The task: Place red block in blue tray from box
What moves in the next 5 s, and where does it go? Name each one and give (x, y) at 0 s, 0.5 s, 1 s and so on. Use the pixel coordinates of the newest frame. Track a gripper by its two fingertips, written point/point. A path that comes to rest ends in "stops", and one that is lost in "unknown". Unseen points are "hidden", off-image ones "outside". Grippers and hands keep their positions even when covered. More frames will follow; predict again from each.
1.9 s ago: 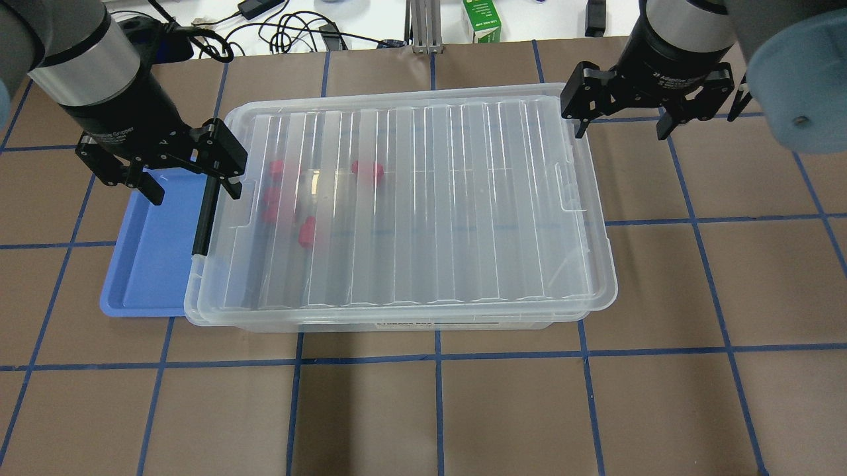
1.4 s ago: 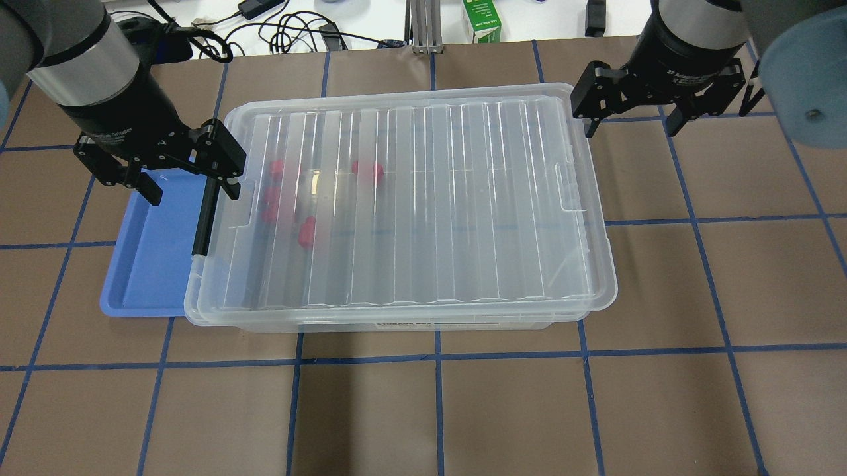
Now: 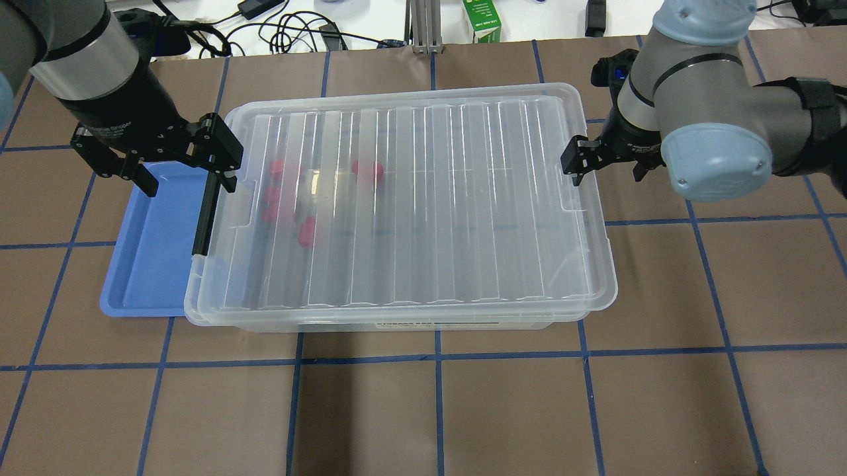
clear plastic box lid: (408, 206) (427, 205) (447, 204) (471, 203) (507, 201) (542, 202) (566, 202) (570, 202) stops
robot's left gripper: (159, 191)/(231, 187) (159, 189)/(231, 184) (159, 190)/(231, 185) (161, 189)/(232, 184) (162, 181)/(232, 176) (177, 191)/(243, 186) (207, 201)/(266, 197) (230, 203)/(281, 200) (256, 214)/(297, 212) (270, 220)/(306, 219) (279, 227)/(314, 227)
robot's right gripper: (577, 180)/(634, 177) (580, 181)/(636, 176) (609, 178)/(665, 172) (644, 175)/(700, 168) (683, 175)/(739, 166) (718, 178)/(774, 168) (745, 180)/(801, 170) (749, 179)/(805, 169) (750, 180)/(807, 170) (753, 180)/(809, 168) (768, 158)/(829, 146)

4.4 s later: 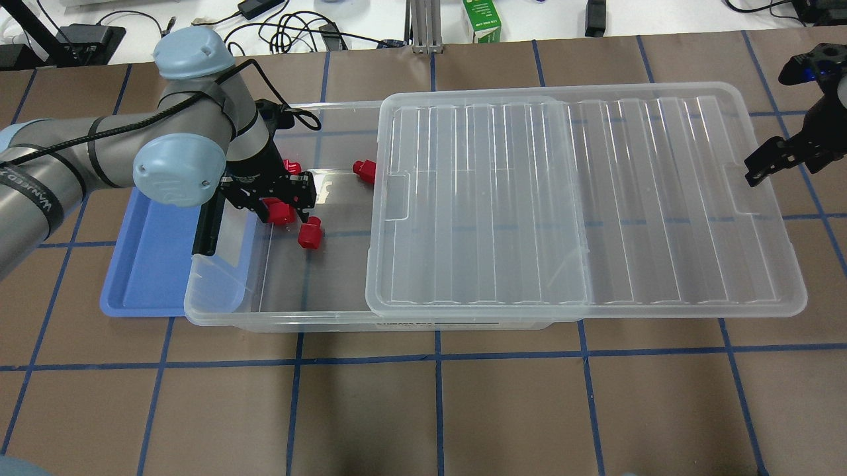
red block: (310, 233) (310, 233) (310, 233) (310, 233) (309, 231) (301, 217) (274, 175) (205, 149) (159, 158) (159, 195) (171, 213)
robot's left gripper: (268, 219)/(305, 218) (278, 226)/(313, 226) (284, 234)/(318, 234) (288, 238)/(322, 238) (293, 240)/(323, 240) (297, 229)/(314, 229) (276, 183)/(294, 183) (204, 144)/(225, 143) (144, 165)/(164, 162) (155, 203)/(172, 200) (172, 224)/(188, 222)
robot's right gripper: (753, 180)/(809, 168) (762, 164)/(821, 153) (810, 131)/outside (831, 132)/outside (742, 121)/(824, 118) (650, 128)/(730, 133) (631, 132)/(709, 138) stops

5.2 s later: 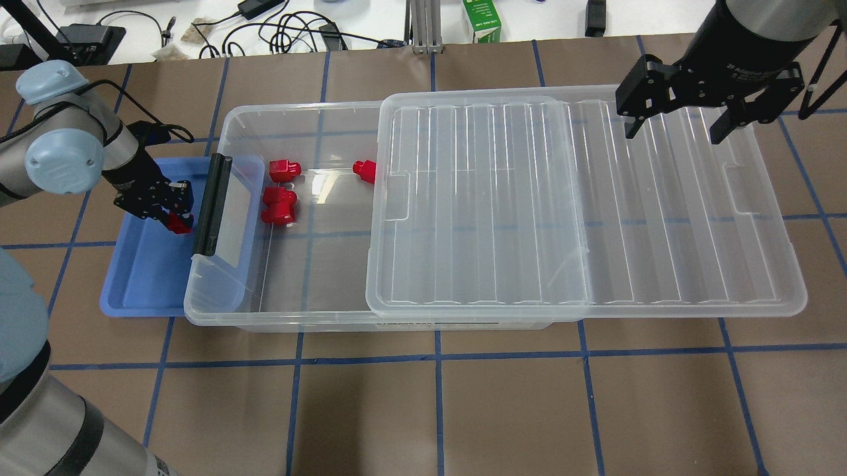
clear plastic box lid: (574, 202) (574, 202) (574, 202) (574, 202) (574, 202) (574, 202) (574, 202) (574, 202) (567, 202) (546, 201) (515, 202)
robot's left gripper: (175, 227)/(191, 225) (178, 232)/(194, 229) (160, 229)/(197, 224) (145, 197)/(190, 191) (110, 154)/(164, 146) (167, 140)/(230, 135) (212, 162)/(278, 160) (201, 170)/(268, 167) (178, 174)/(246, 170) (166, 180)/(236, 175) (165, 180)/(235, 176)
robot's right gripper: (631, 132)/(710, 137) (631, 132)/(709, 138) (631, 131)/(710, 137) (633, 129)/(711, 134) (709, 117)/(788, 116) (814, 150)/outside (810, 198)/outside (791, 218)/outside (778, 219)/(838, 218) (752, 211)/(811, 211) (719, 205)/(778, 206)

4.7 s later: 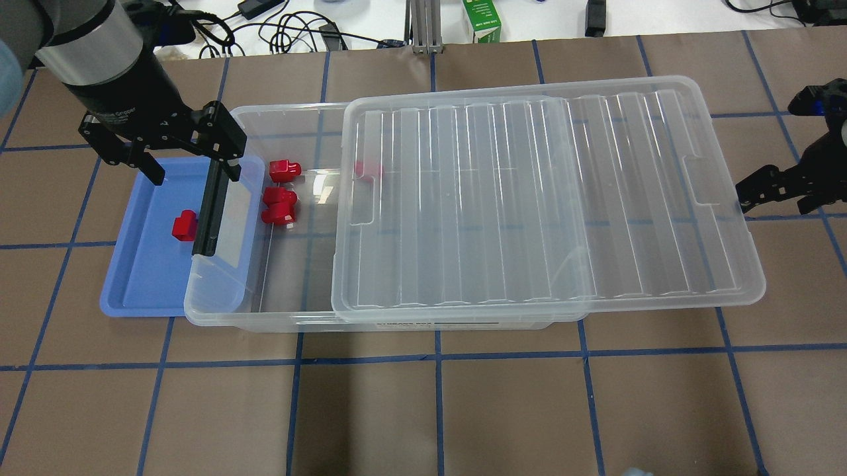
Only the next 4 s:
clear plastic box lid: (535, 201) (503, 202) (471, 204) (438, 206) (421, 206) (411, 206) stops
robot's right gripper: (740, 208)/(799, 209) (704, 203)/(763, 205) (669, 200)/(727, 204) (637, 194)/(695, 198) (605, 193)/(663, 195) (608, 176)/(667, 177) (636, 146)/(707, 148) (610, 154)/(690, 159) (580, 160)/(657, 163)

